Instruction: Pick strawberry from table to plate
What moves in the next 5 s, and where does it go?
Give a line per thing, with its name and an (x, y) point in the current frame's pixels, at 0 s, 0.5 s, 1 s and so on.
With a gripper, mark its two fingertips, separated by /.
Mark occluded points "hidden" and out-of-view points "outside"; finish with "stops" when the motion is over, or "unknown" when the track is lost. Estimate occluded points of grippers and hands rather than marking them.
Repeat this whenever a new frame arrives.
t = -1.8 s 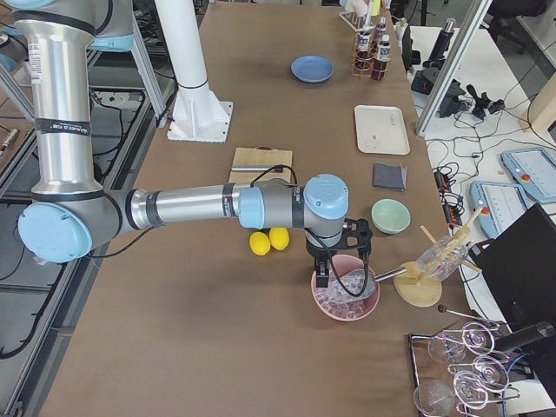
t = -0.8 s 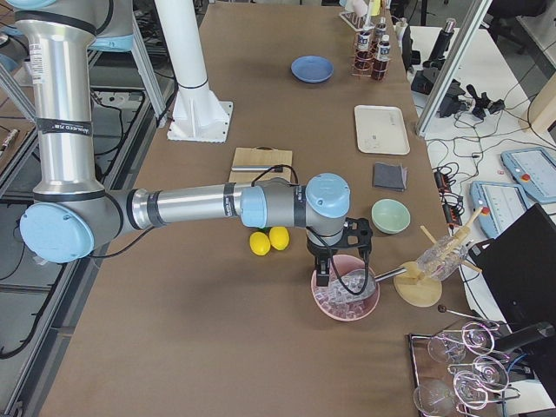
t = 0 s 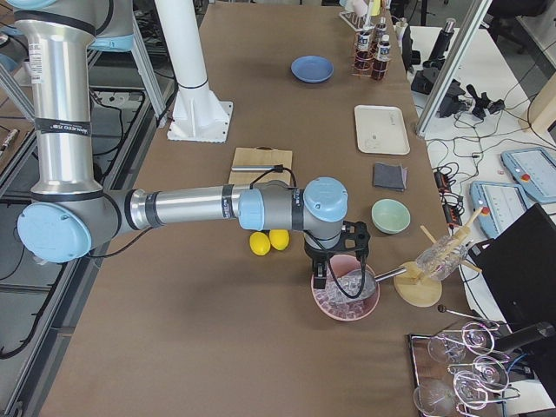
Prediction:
robot's left gripper: outside outside outside outside outside outside outside outside outside outside (334, 3)/(332, 9)
robot's right gripper: (318, 251)/(318, 283) (317, 251)/(318, 283) (318, 251)/(319, 282) (319, 250)/(319, 282) (318, 250)/(319, 282) (317, 251)/(318, 282) (317, 251)/(318, 282) (319, 249)/(319, 280) (321, 242)/(322, 272) (325, 218)/(331, 246) (335, 193)/(343, 218)

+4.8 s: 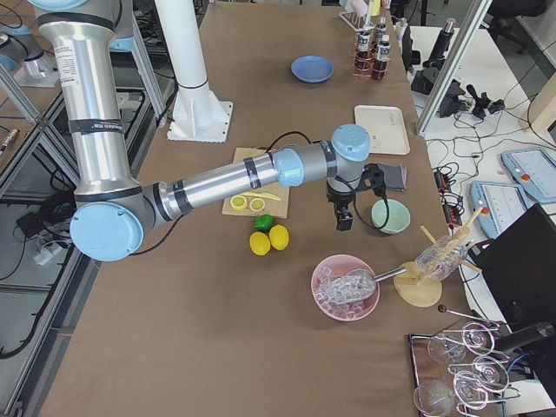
robot's left gripper: outside (330, 16)/(329, 22) (321, 38)/(321, 43) (316, 52)/(315, 57) (315, 54)/(314, 59) (314, 57)/(313, 61) (314, 58)/(313, 61) (314, 60)/(314, 60) (312, 59)/(312, 59) (317, 51)/(317, 51) (312, 66)/(312, 66)
robot's right gripper: (332, 202)/(340, 228) (336, 184)/(344, 208) (333, 173)/(338, 196) (332, 172)/(336, 194) (331, 172)/(335, 195) (331, 172)/(335, 195) (331, 172)/(334, 195) (332, 172)/(334, 195) (332, 170)/(334, 193) (330, 169)/(334, 191) (327, 160)/(330, 180)

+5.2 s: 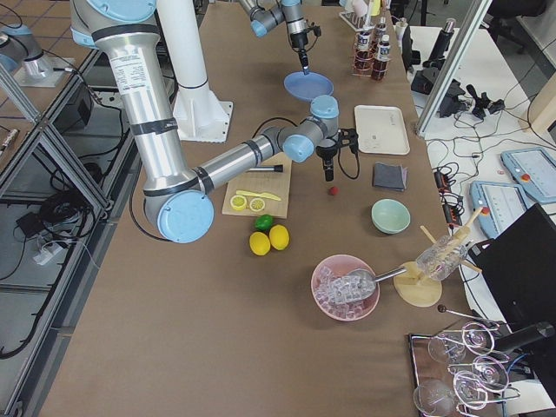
blue plate: (308, 85) (298, 104) (295, 110) (293, 114) (291, 117) (290, 119) stops
red strawberry: (333, 190) (333, 190) hidden hidden hidden hidden hidden (333, 190) (334, 180) (337, 165) (328, 147)
robot's left gripper: (305, 76)/(306, 76) (295, 93)/(295, 93) (289, 102)/(289, 102) (287, 104)/(287, 104) (287, 104)/(287, 104) (287, 104)/(287, 104) (287, 104)/(287, 104) (287, 104)/(287, 104) (286, 99)/(288, 105) (297, 84)/(298, 92) (312, 71)/(310, 81)
robot's right gripper: (327, 161)/(329, 180) (330, 166)/(332, 185) (329, 170)/(331, 189) (328, 173)/(330, 191) (331, 175)/(333, 193) (334, 181)/(336, 199) (333, 180)/(335, 197) (333, 184)/(334, 194) (337, 181)/(337, 188) (339, 162)/(340, 169) (330, 142)/(331, 148)

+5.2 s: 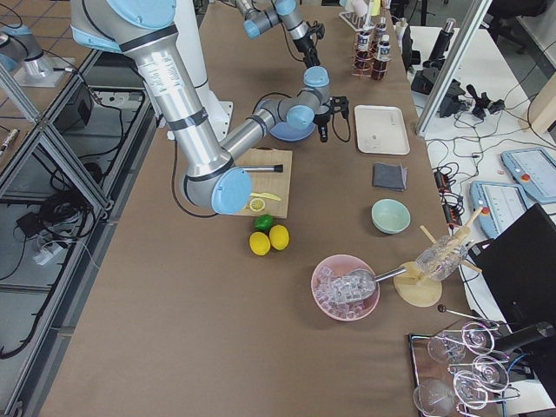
red strawberry: (322, 139) (305, 122) (295, 121) (288, 123) (288, 123) (288, 123) (288, 123) hidden hidden (288, 123) (288, 123)
robot's left gripper: (318, 66)/(316, 76) (327, 56)/(326, 66) (329, 42)/(325, 50) (332, 32)/(329, 40) (333, 22)/(330, 31) (333, 17)/(330, 25) outside/(331, 5) outside outside outside outside
robot's right gripper: (323, 135)/(324, 141) (307, 118)/(307, 124) (293, 115)/(293, 120) (289, 121)/(289, 126) (287, 120)/(288, 127) (295, 111)/(296, 125) (314, 121)/(316, 136) (333, 168)/(339, 187) (334, 219)/(337, 246) (321, 243)/(320, 274) (316, 251)/(314, 282)

